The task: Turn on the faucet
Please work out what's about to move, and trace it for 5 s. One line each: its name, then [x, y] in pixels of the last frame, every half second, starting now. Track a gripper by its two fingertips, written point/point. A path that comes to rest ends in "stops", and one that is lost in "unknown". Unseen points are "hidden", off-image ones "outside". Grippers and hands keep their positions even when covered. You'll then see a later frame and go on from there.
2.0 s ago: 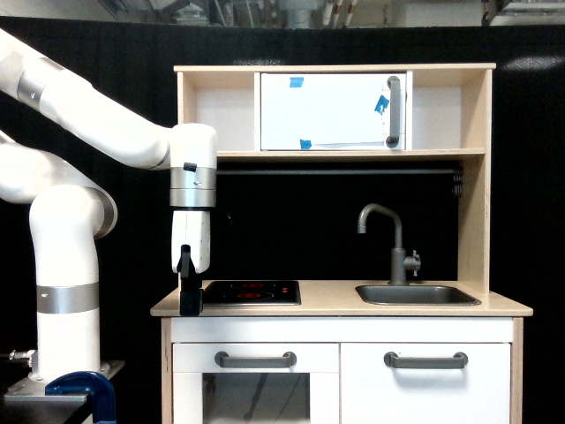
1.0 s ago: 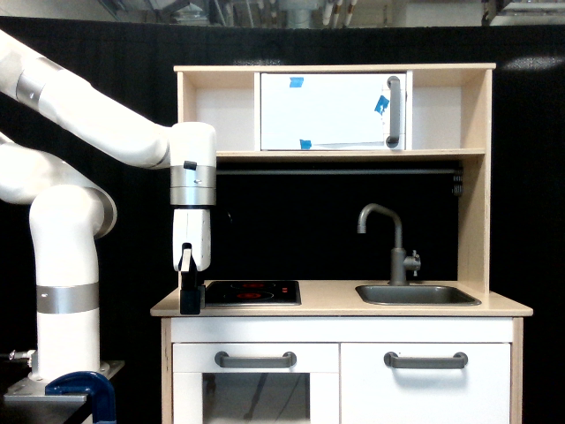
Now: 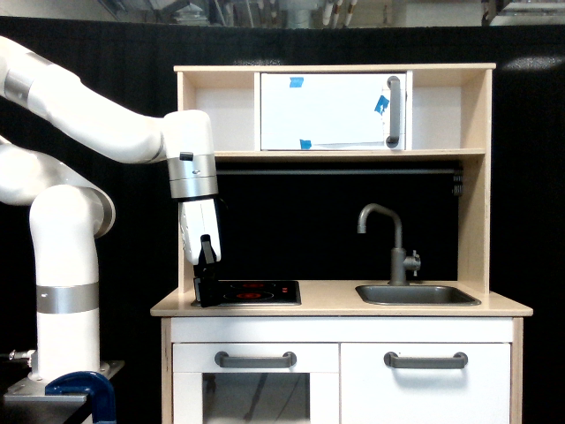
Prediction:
gripper: [199, 293]/[210, 302] [223, 285]/[250, 293] [254, 270]/[290, 279] [277, 260]/[322, 267] [292, 256]/[339, 261] [292, 249]/[338, 254] [292, 247]/[337, 250] [294, 245]/[340, 246] [293, 241]/[339, 242] [294, 231]/[340, 232] [297, 226]/[341, 226]

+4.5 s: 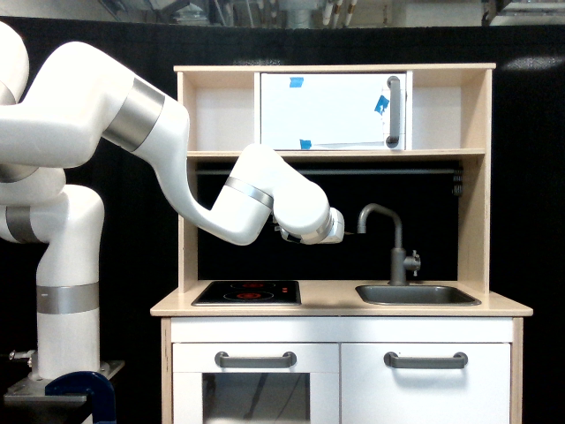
gray faucet: [392, 242] [392, 242] [392, 242] [392, 242] [392, 242] [392, 242] [393, 242] [395, 242] [399, 243] stops
gripper: [294, 231]/[340, 232] [297, 226]/[341, 226] [306, 208]/[348, 209] [314, 209]/[354, 210] [321, 216]/[360, 217] [324, 219]/[361, 220] [328, 220]/[365, 220] [334, 220]/[371, 220] [351, 221]/[389, 222] [365, 221]/[404, 222] [370, 222]/[409, 223]

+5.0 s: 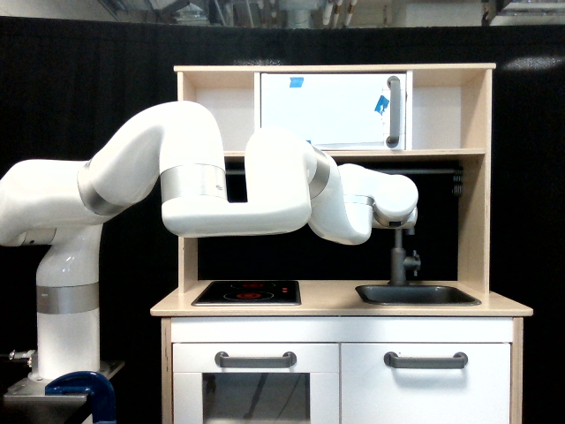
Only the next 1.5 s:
gripper: [370, 222]/[409, 223] [363, 218]/[403, 219] [340, 213]/[382, 214] [322, 220]/[366, 220]

